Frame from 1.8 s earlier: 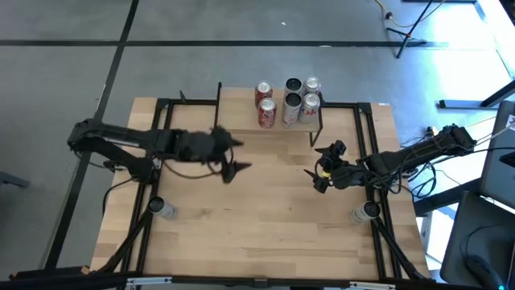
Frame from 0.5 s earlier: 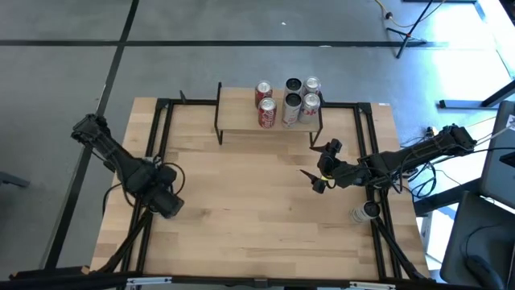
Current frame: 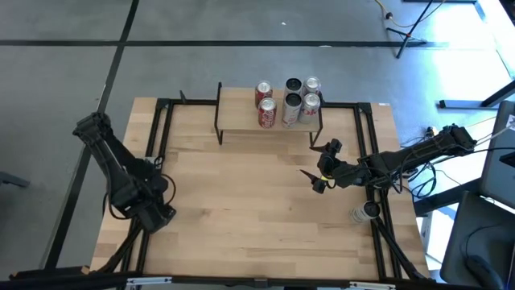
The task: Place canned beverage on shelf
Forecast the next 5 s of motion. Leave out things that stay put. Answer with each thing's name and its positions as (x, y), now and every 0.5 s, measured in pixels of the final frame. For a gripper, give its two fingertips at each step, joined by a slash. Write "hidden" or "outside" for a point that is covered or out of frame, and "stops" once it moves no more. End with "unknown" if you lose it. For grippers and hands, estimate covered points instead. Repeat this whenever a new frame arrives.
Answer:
slim silver can with black top: hidden hidden hidden (212, 206) (249, 205) (252, 203) (252, 196) (243, 163) (234, 130) (235, 116) (240, 106)
robot's left gripper: (147, 199)/(164, 211) (154, 204)/(169, 216) (165, 205)/(174, 212) (199, 197)/(206, 207) (236, 195)/(241, 208) (245, 194)/(249, 207) (249, 185)/(254, 198) (250, 170)/(255, 183) (235, 136)/(241, 148) (237, 101)/(242, 112) (243, 93)/(247, 103)
robot's right gripper: (301, 169)/(309, 149) (300, 169)/(309, 149) (299, 169)/(308, 149) (291, 175)/(299, 154) (271, 200)/(270, 191) (263, 203)/(263, 201) (262, 203)/(262, 203) (264, 203)/(264, 203) (279, 202)/(279, 202) stops

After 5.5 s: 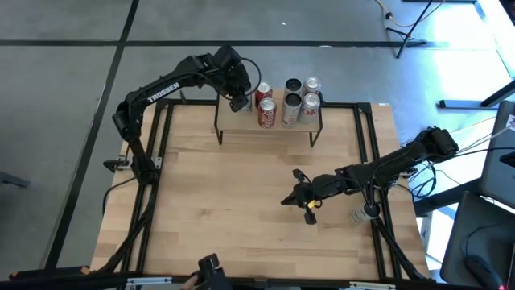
robot's left gripper: (243, 90)/(247, 100) (241, 87)/(247, 102) (244, 95)/(248, 112) (247, 166)/(248, 186) (259, 218)/(254, 238) (268, 227)/(264, 247) (265, 230)/(261, 251) (267, 226)/(263, 247) (266, 224)/(263, 244) (266, 218)/(265, 239) (266, 216)/(266, 236)
robot's right gripper: (281, 203)/(281, 203) (281, 203)/(281, 203) (281, 203)/(281, 203) (288, 202)/(288, 202) (339, 205)/(339, 205) (364, 214)/(373, 200) (365, 217)/(377, 200) (361, 220)/(365, 208) (323, 228)/(322, 215) (296, 211)/(293, 199) (293, 214)/(289, 195)

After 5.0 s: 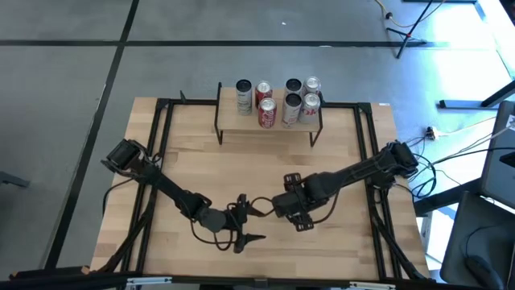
slim silver can with black top: hidden (288, 207) (288, 207) (288, 207) (273, 179) (249, 132) (246, 110) stops
robot's left gripper: (266, 216)/(266, 236) (274, 198)/(277, 217) (290, 194)/(292, 213) (292, 197)/(293, 213) (284, 184)/(285, 197) (252, 122)/(255, 135) (248, 98)/(251, 108) (251, 98)/(254, 108) (250, 95)/(254, 111) (242, 88)/(247, 107) (247, 131)/(247, 142)
robot's right gripper: (293, 214)/(289, 195) (319, 209)/(320, 186) (328, 221)/(329, 199) (325, 220)/(326, 197) (322, 219)/(324, 197) (313, 206)/(318, 186) (306, 185)/(313, 166) (304, 177)/(312, 159) (304, 178)/(312, 159) (304, 181)/(311, 162) (304, 181)/(309, 163)

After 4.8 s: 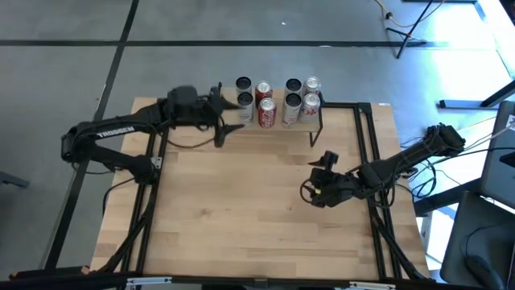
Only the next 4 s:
robot's left gripper: (243, 107)/(245, 124) (245, 161)/(245, 162) (231, 166)/(231, 166) (216, 158)/(216, 159) (208, 154)/(208, 155) (203, 153)/(203, 153) stops
robot's right gripper: (302, 185)/(308, 165) (306, 175)/(308, 168) (307, 171)/(307, 170) (315, 166)/(315, 164) stops

